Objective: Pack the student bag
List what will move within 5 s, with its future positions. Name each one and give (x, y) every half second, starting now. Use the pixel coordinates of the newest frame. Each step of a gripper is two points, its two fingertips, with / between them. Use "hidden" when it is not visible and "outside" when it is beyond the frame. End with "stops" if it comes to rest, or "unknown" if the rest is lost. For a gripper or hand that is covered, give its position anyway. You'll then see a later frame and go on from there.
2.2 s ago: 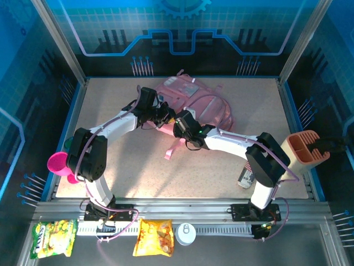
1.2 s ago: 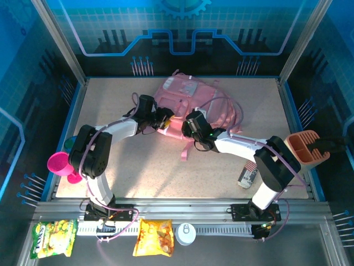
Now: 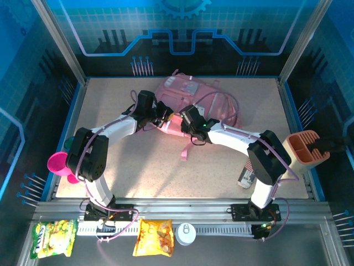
pink backpack: (195, 106) (194, 106) (193, 106) (193, 106) (188, 105) (182, 104) (175, 103) stops
robot's left gripper: (173, 114)/(173, 114) (173, 115)/(173, 114) (171, 114)/(171, 114) (170, 114)/(171, 114) (160, 112)/(163, 107) (157, 121)/(161, 113) (169, 121)/(170, 117) (170, 120)/(170, 119) stops
robot's right gripper: (186, 124)/(190, 125) (192, 127)/(193, 127) (202, 133)/(204, 133) (202, 133)/(202, 133) (202, 129)/(203, 129) (177, 126)/(177, 125) (176, 126)/(176, 126) (176, 130)/(179, 130) (174, 131)/(180, 130) (176, 129)/(180, 129) (180, 128)/(181, 128)

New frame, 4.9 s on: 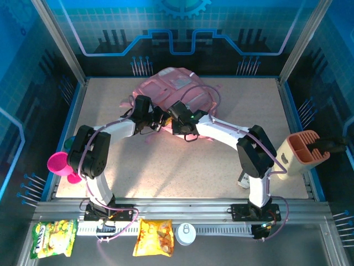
pink backpack: (175, 103) (175, 103) (175, 103) (173, 104) (166, 108) (165, 109) (165, 109) (165, 110) (165, 112) stops
robot's left gripper: (170, 119)/(171, 118) (171, 119)/(171, 118) (170, 119)/(170, 118) (163, 119)/(164, 117) (139, 127)/(143, 119) (147, 132)/(149, 124) (151, 127)/(152, 126) (151, 126)/(151, 126) (147, 128)/(148, 127) (147, 131)/(147, 131) (147, 132)/(147, 131)
robot's right gripper: (179, 128)/(181, 128) (181, 128)/(184, 128) (184, 129)/(185, 129) (198, 123)/(198, 123) (166, 127)/(166, 127) (159, 130)/(160, 130) (166, 134)/(167, 134) (190, 127)/(190, 127) (197, 118)/(197, 117) (197, 105)/(200, 104) (189, 108)/(200, 106)

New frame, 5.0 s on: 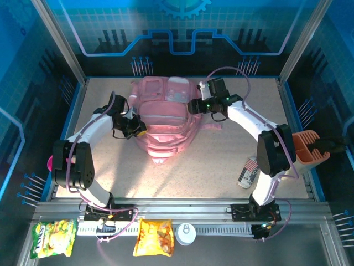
pink backpack: (165, 114) (165, 114) (167, 115) (168, 115) (168, 115) (168, 114) (171, 114) (176, 113) stops
robot's left gripper: (147, 132)/(147, 131) (147, 132)/(147, 131) (147, 131)/(147, 131) (147, 131)/(147, 131) (147, 131)/(147, 131) (147, 131)/(147, 130) (150, 129)/(150, 129) (146, 129)/(152, 123) (160, 131)/(170, 129) (176, 132)/(185, 133) (179, 135)/(180, 135)
robot's right gripper: (189, 108)/(201, 106) (177, 116)/(188, 114) (179, 127)/(188, 124) (184, 130)/(190, 126) (184, 132)/(191, 127) (186, 132)/(190, 128) (181, 136)/(182, 135) (178, 138)/(185, 134) (190, 122)/(200, 126) (196, 122)/(203, 129) (197, 124)/(203, 130)

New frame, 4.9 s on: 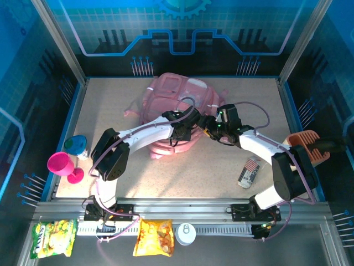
pink backpack: (176, 113) (177, 113) (178, 113) (182, 113) (188, 116) (190, 117) (190, 117) (190, 117) (189, 116) stops
robot's left gripper: (179, 135)/(179, 135) (182, 134)/(182, 134) (170, 131)/(170, 131) (162, 129)/(163, 129) (180, 133)/(180, 133) (183, 136)/(183, 136) (183, 137)/(183, 137) (180, 136)/(180, 136) (168, 125)/(168, 125) (147, 115)/(161, 113) (137, 118)/(155, 116)
robot's right gripper: (197, 124)/(204, 130) (189, 120)/(193, 125) (190, 123)/(191, 124) (203, 116)/(206, 120) (206, 123)/(211, 131) (202, 126)/(206, 133) (203, 124)/(208, 132) (204, 126)/(206, 129) (204, 123)/(206, 125) (214, 124)/(227, 131) (240, 159)/(259, 169)

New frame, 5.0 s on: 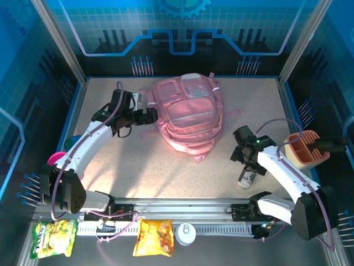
drink can with red stripes: (249, 172) (244, 169) (240, 165) (239, 164) (238, 163) (238, 154) (237, 145) (235, 142) (232, 139) (229, 137) (228, 137)
robot's left gripper: (137, 118)/(155, 116) (137, 117)/(155, 115) (140, 117)/(157, 115) (142, 117)/(159, 115) (149, 119)/(165, 119) (175, 117)/(190, 127) (185, 116)/(194, 128) (187, 118)/(191, 124) (188, 119)/(191, 123) (188, 115)/(192, 120) (186, 110)/(191, 117)
robot's right gripper: (239, 159)/(259, 168) (241, 169)/(257, 179) (234, 164)/(247, 170) (230, 160)/(246, 166) (232, 166)/(243, 169) (232, 154)/(243, 159) (230, 146)/(240, 151) (228, 142)/(238, 147) (224, 139)/(233, 144) (222, 138)/(231, 143) (221, 137)/(229, 143)

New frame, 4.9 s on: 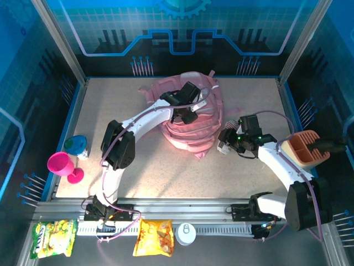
drink can with red stripes: (228, 137) (226, 136) (215, 121) (204, 116) (202, 114) hidden hidden hidden hidden hidden hidden
robot's left gripper: (187, 110)/(191, 117) (191, 113)/(191, 114) (197, 109)/(197, 109) (198, 106)/(199, 107) (199, 107)/(199, 108) (197, 107)/(198, 107) (192, 105)/(201, 109) (165, 117)/(176, 113) (167, 122)/(174, 117) (174, 118)/(176, 116) (177, 116)/(177, 116)
robot's right gripper: (221, 137)/(229, 143) (219, 137)/(227, 143) (208, 121)/(216, 128) (203, 109)/(210, 119) (203, 116)/(207, 121) (197, 108)/(199, 111) (213, 125)/(220, 131) (210, 128)/(226, 136) (195, 132)/(212, 136) (191, 133)/(206, 137) (183, 133)/(192, 134)

